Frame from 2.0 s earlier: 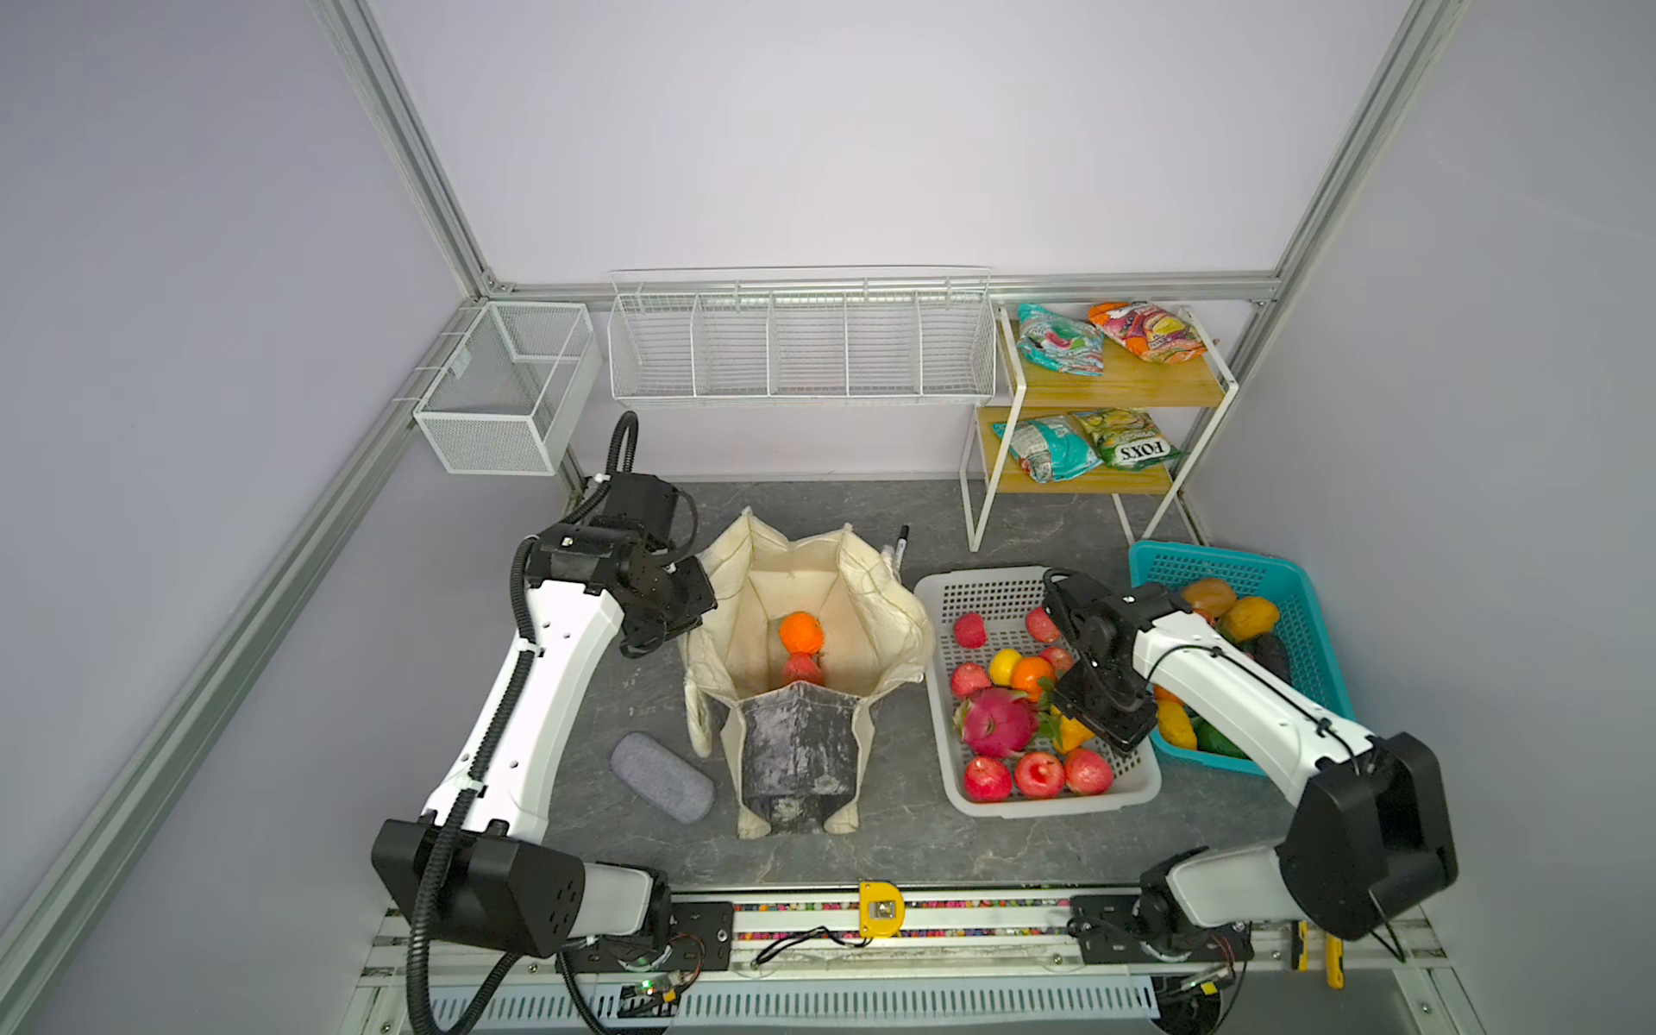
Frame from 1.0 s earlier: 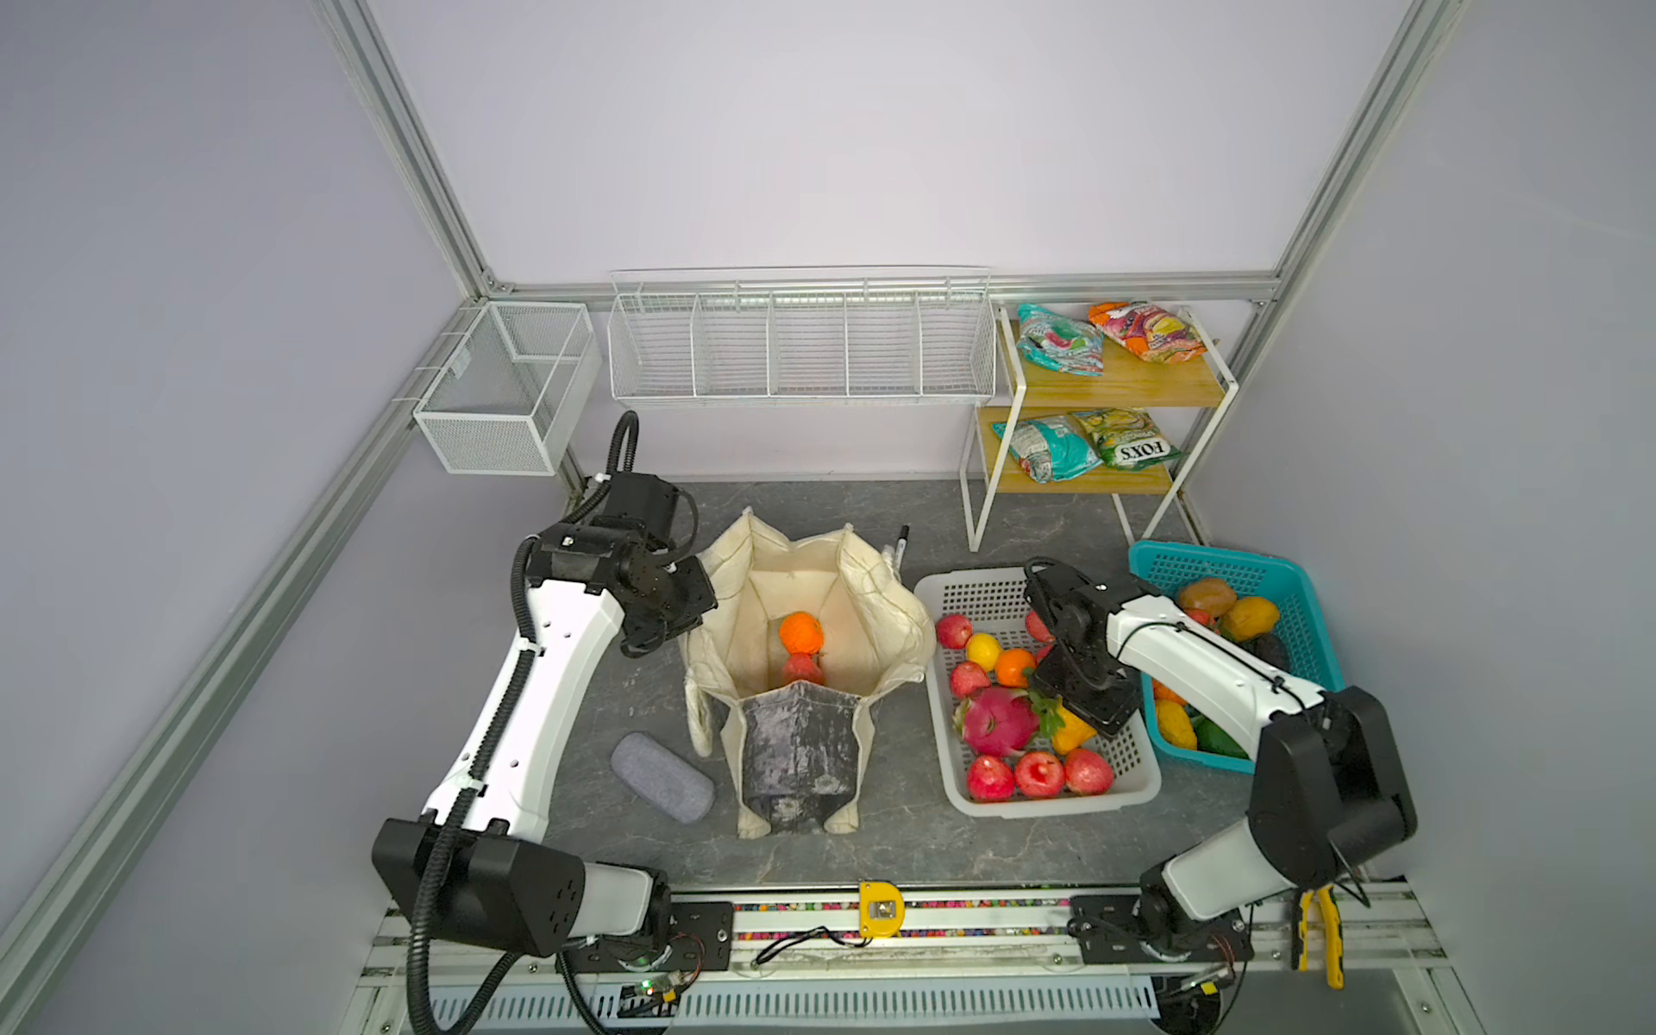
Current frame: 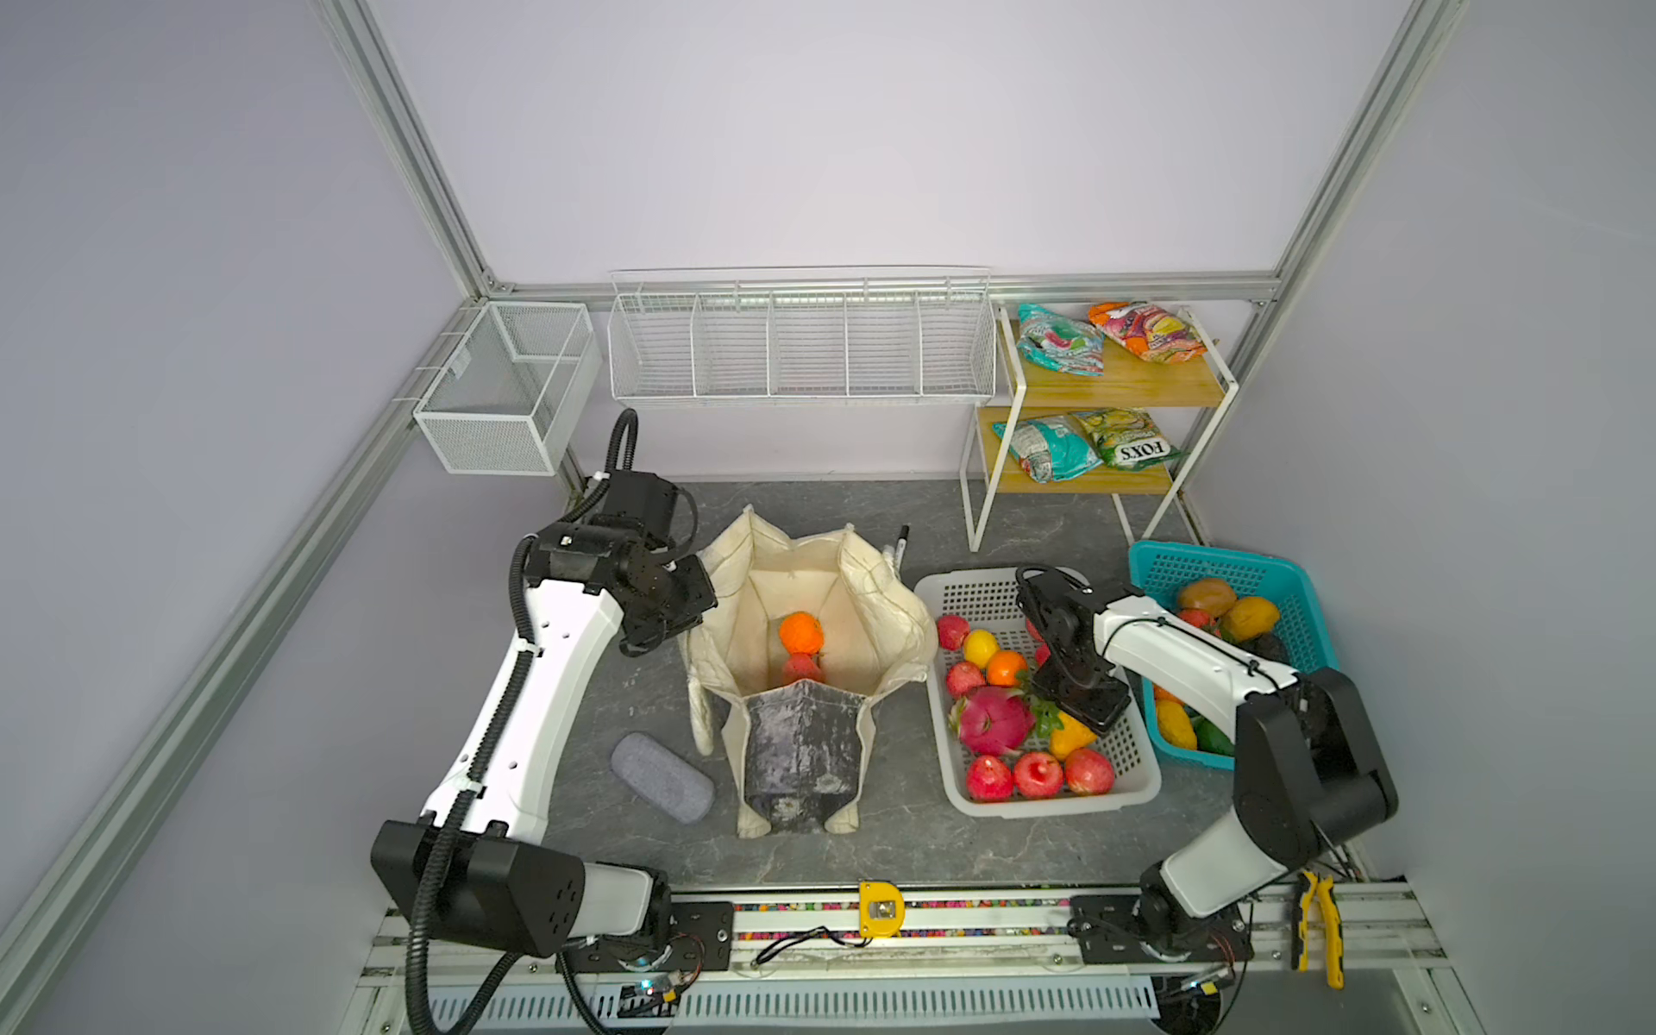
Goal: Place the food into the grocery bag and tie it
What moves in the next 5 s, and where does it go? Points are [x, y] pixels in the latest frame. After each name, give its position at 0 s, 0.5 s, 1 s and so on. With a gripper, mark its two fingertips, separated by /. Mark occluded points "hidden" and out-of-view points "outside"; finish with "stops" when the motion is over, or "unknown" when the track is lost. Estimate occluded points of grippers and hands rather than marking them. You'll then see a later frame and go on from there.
yellow pear: [1071, 732] [1076, 693] [1026, 617] [947, 541] [771, 585] [797, 637] [789, 645] stops
robot's right gripper: [1058, 704]/[1099, 730] [1068, 665]/[1107, 692] [1068, 601]/[1111, 629] [936, 519]/[979, 530] [755, 577]/[796, 567] [764, 624]/[802, 608] [768, 655]/[805, 636] [755, 662]/[798, 641] [760, 657]/[809, 631] [767, 590]/[822, 565] [856, 529]/[920, 515]

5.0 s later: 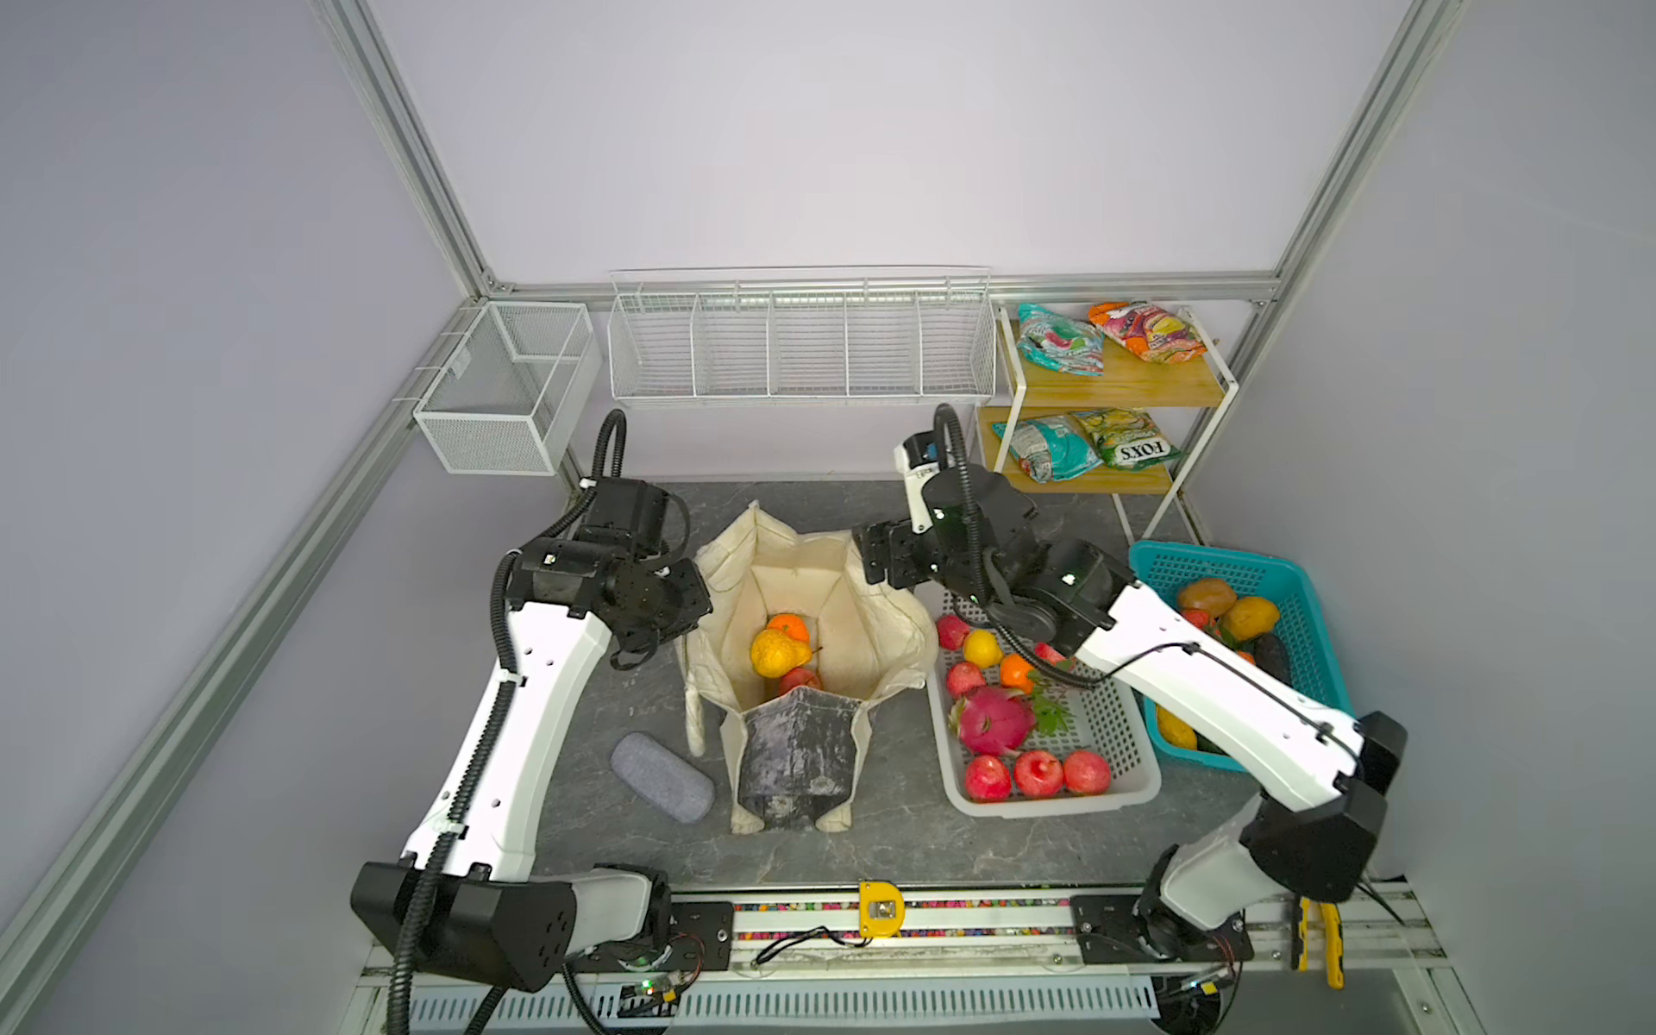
robot's right gripper: [856, 529]/[920, 515] [969, 537]/[1034, 546] [972, 589]/[1036, 597] [963, 632]/[1011, 617] [965, 645]/[1012, 631] [964, 649]/[1008, 637] [959, 647]/[1006, 635] [962, 645]/[1001, 637] [971, 644]/[1000, 639] stops

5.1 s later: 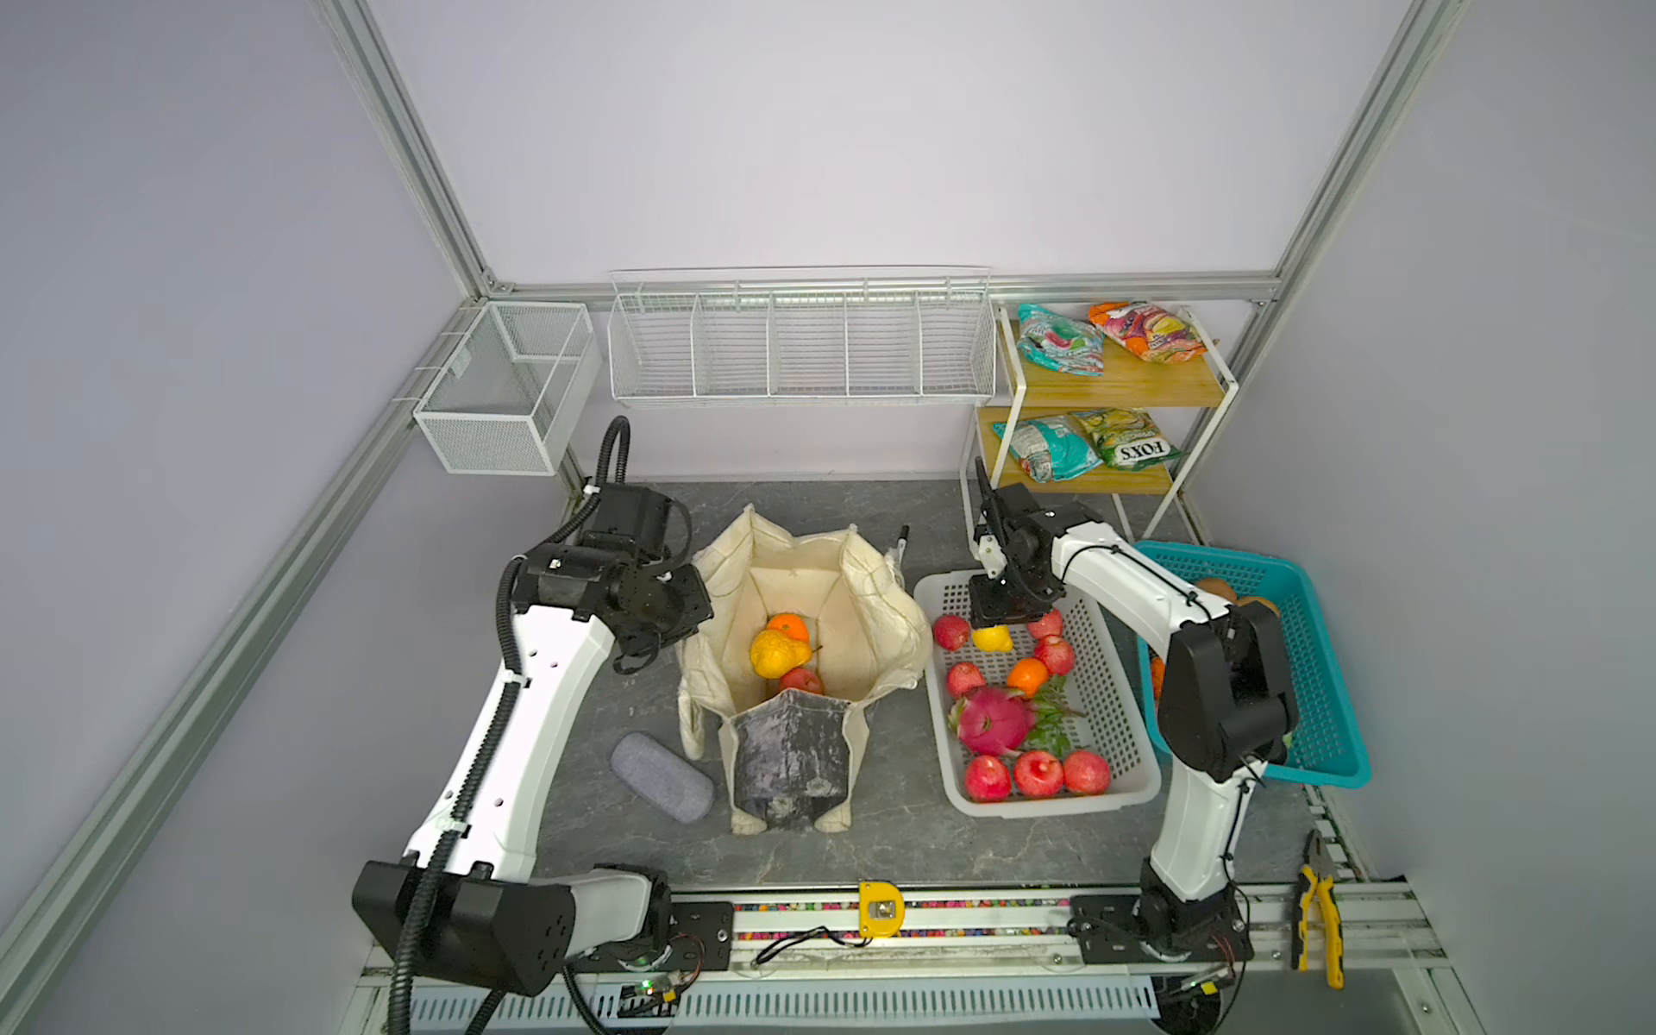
yellow lemon: [991, 637] [960, 540] hidden hidden hidden hidden hidden hidden hidden hidden hidden
robot's right gripper: [975, 624]/[1001, 620] [975, 511]/[1004, 511] [810, 567]/[836, 559] [783, 672]/[807, 659] [779, 689]/[802, 674] [789, 704]/[813, 688] [783, 704]/[817, 681] [777, 681]/[823, 650] [792, 590]/[845, 562] [977, 462]/[1043, 465] [1212, 527]/[1262, 575]

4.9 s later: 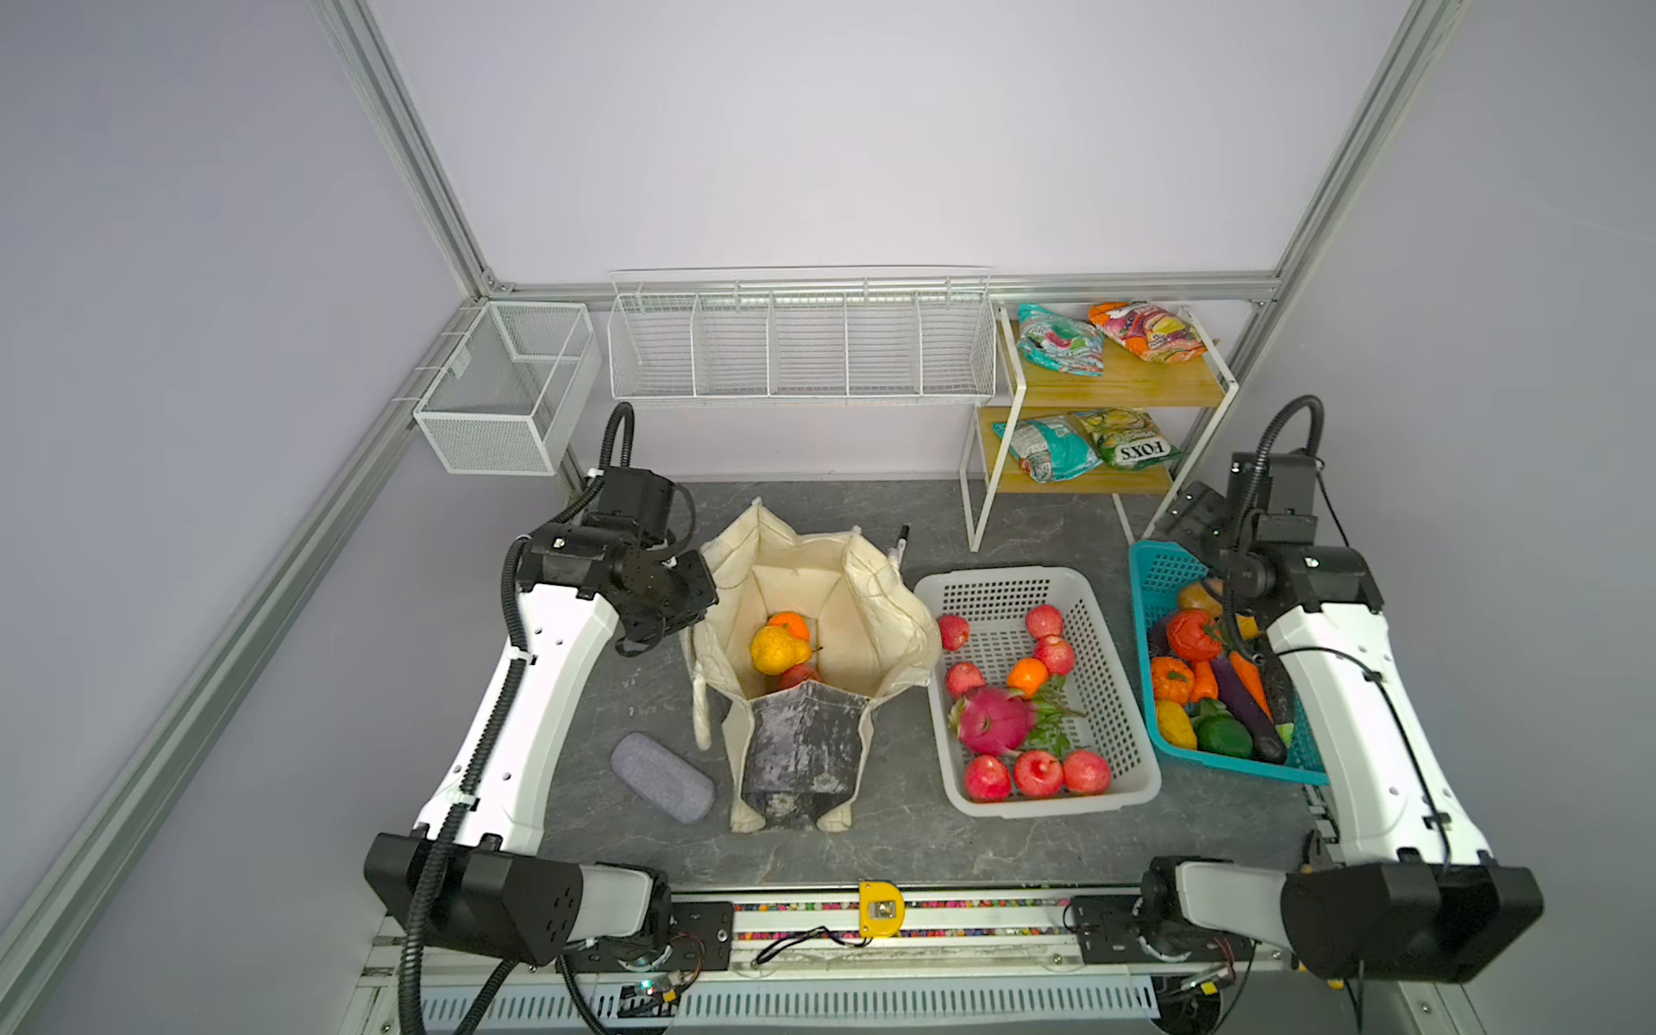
red tomato: [1193, 634] [1193, 634] [1193, 634] [1193, 634] [1193, 634] [1193, 633] [1194, 629] [1195, 625] [1116, 603] [983, 568] [870, 550]
robot's right gripper: [1181, 507]/[1237, 550] [1228, 588]/[1272, 639] [1208, 622]/[1253, 670] [1199, 615]/[1240, 663] [1178, 600]/[1218, 645] [1169, 618]/[1208, 662] [1181, 621]/[1222, 670] [1192, 618]/[1216, 653] [1195, 574]/[1216, 615] [1054, 516]/[1085, 548] [819, 542]/[859, 542]

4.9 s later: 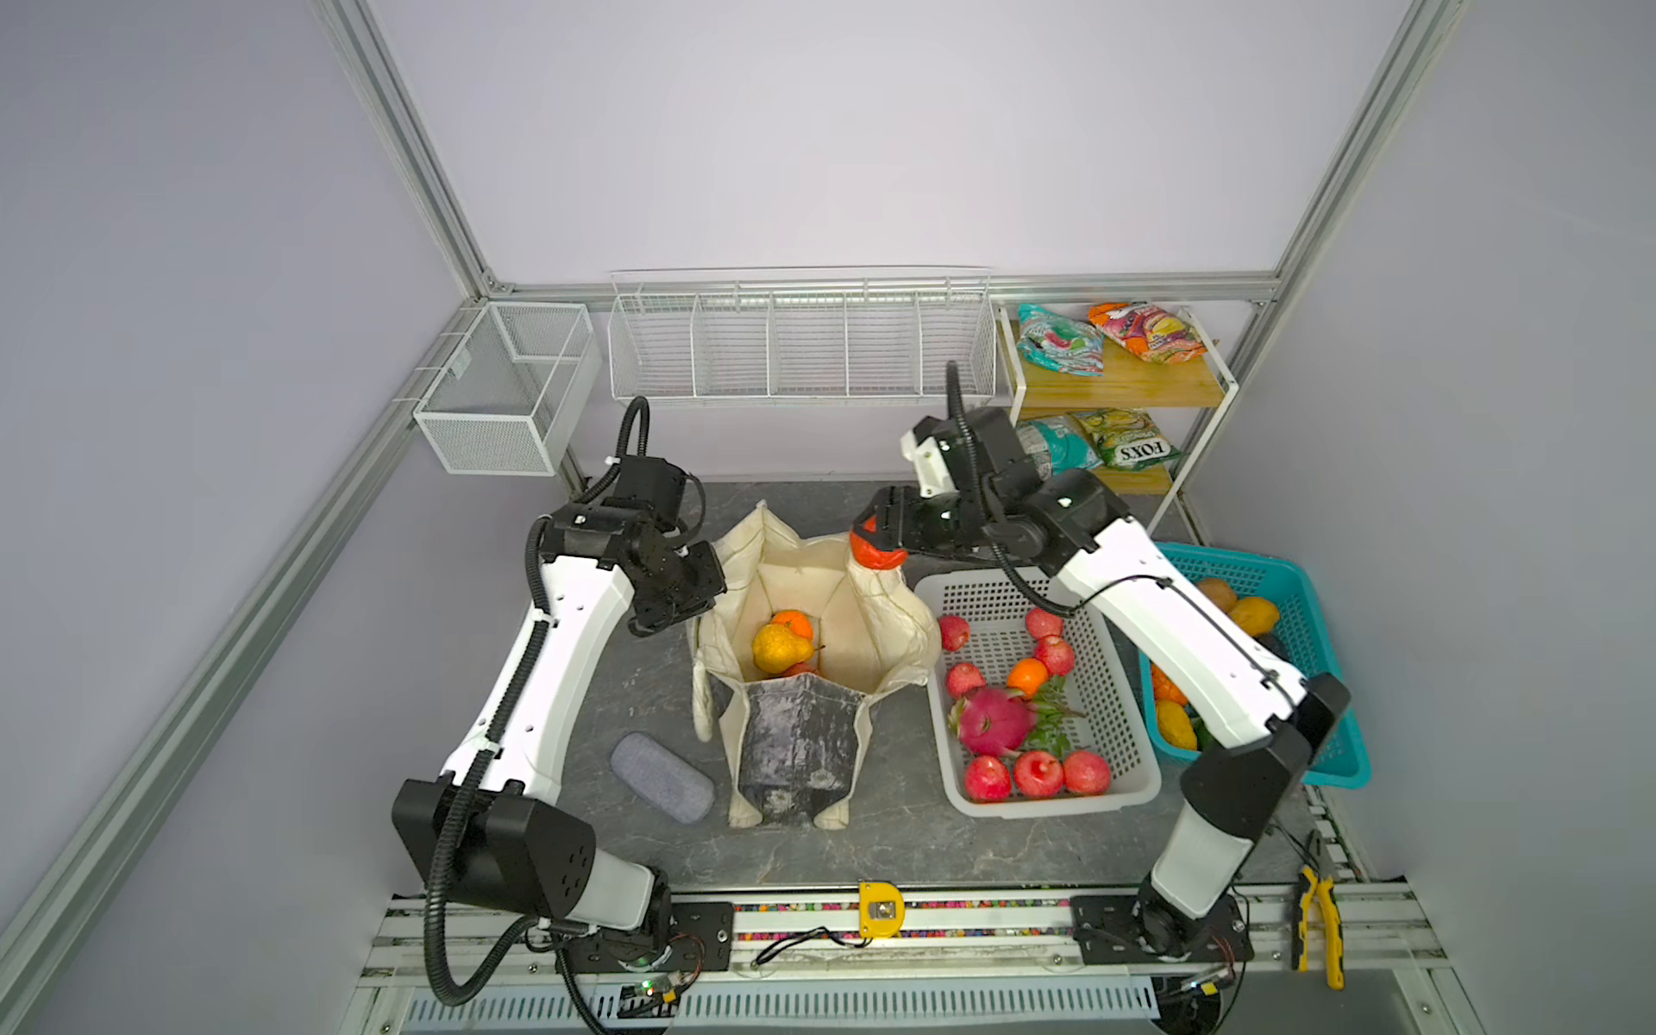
red tomato: [877, 541] [841, 589] [804, 637] [805, 649] [815, 652] [830, 662] hidden hidden hidden hidden hidden
robot's right gripper: [854, 527]/[893, 534] [786, 594]/[823, 585] [771, 643]/[806, 625] [772, 661]/[806, 641] [777, 664]/[811, 643] [779, 657]/[817, 636] [777, 659]/[822, 634] [780, 654]/[824, 626] [773, 598]/[821, 568] [867, 495]/[929, 476] [1106, 499]/[1170, 527]

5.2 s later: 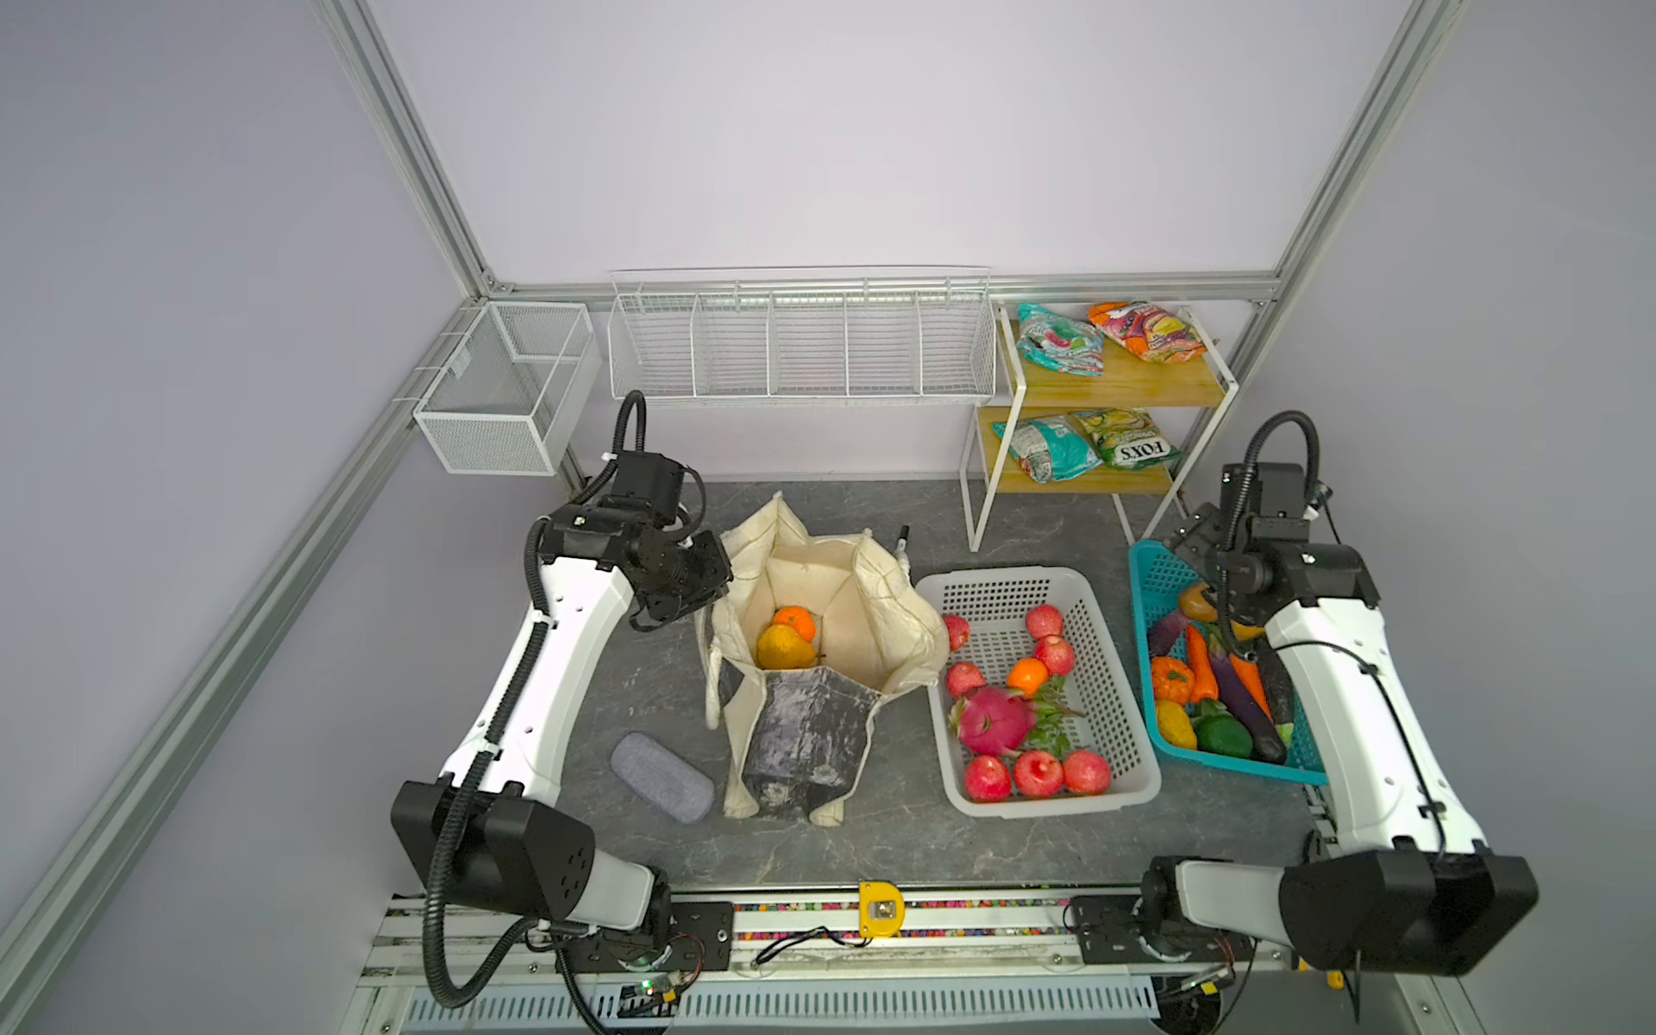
brown potato: [1206, 600] [1206, 600] [1206, 600] [1206, 600] [1206, 600] [1206, 600] [1206, 600] [1201, 587] [1167, 559] [993, 518] [822, 541]
robot's right gripper: [1192, 535]/[1247, 582] [1241, 556]/[1276, 615] [1211, 568]/[1234, 630] [1203, 575]/[1220, 634] [1198, 568]/[1215, 626] [1199, 573]/[1213, 626] [1200, 583]/[1209, 622] [1197, 568]/[1206, 605] [1160, 536]/[1171, 575] [975, 492]/[1007, 515] [801, 557]/[841, 546]

